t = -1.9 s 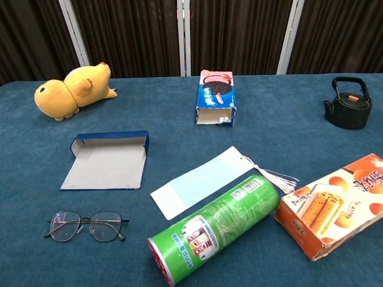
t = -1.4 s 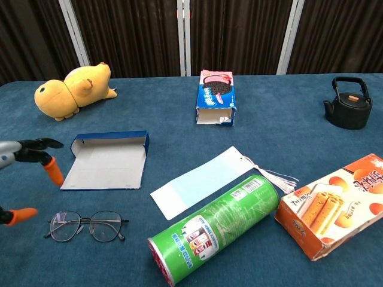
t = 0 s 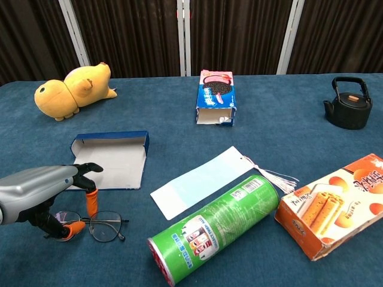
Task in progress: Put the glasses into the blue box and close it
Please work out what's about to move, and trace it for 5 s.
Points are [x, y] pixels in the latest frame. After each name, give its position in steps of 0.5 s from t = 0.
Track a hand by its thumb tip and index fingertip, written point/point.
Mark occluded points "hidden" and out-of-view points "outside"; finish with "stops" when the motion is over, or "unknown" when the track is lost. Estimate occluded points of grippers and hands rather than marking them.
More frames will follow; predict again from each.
black wire-frame glasses: [87, 226] [87, 226] [86, 224] [86, 192] [95, 160] [106, 151] [113, 151] [115, 154] [116, 153] [119, 150] [120, 146]
five-fingered robot hand: [84, 224]/[93, 218] [85, 222]/[90, 220] [85, 219]/[88, 218] [84, 188]/[85, 187] [93, 156]/[94, 155] [105, 147]/[106, 146] [111, 151]/[116, 129] [113, 158]/[125, 105] [119, 158]/[131, 105] [123, 153]/[132, 103] [123, 151]/[132, 100]

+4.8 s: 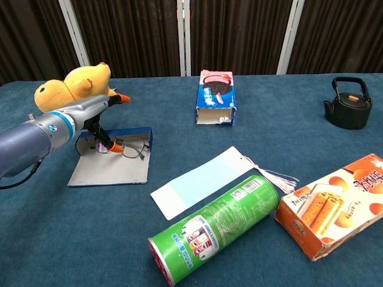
black wire-frame glasses: [120, 146] [120, 145] [119, 145] [119, 144] [119, 144] [119, 144] [119, 144] [119, 144] [119, 144] [119, 143] [120, 138]
blue glasses box: [113, 155] [113, 155] [113, 155] [113, 155] [113, 155] [113, 155] [113, 155] [113, 155] [113, 155] [113, 154] [117, 141]
five-fingered robot hand: [123, 149]/[130, 100] [123, 152]/[134, 101] [137, 155]/[147, 104] [133, 147]/[142, 96] [117, 161]/[133, 103] [96, 176]/[114, 141] [102, 185]/[118, 152] [109, 187]/[123, 154] [111, 188]/[124, 157] [109, 185]/[123, 157] [107, 158]/[119, 150]

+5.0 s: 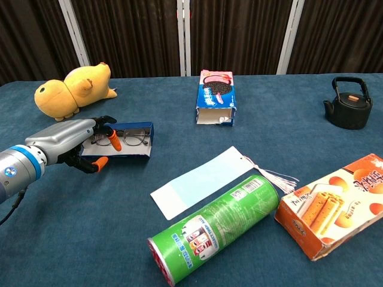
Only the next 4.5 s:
black wire-frame glasses: [120, 138] [121, 140] [111, 154] [78, 171] hidden hidden hidden hidden hidden hidden
blue glasses box: [117, 141] [117, 143] [107, 154] [75, 172] [82, 171] stops
five-fingered robot hand: [107, 158]/[119, 150] [110, 158]/[116, 155] [92, 154]/[98, 151] [53, 162]/[61, 165] [75, 160]/[82, 157] [77, 156]/[95, 107] [68, 175]/[100, 119] [75, 182]/[104, 148] [76, 182]/[100, 152] [63, 157]/[92, 95]

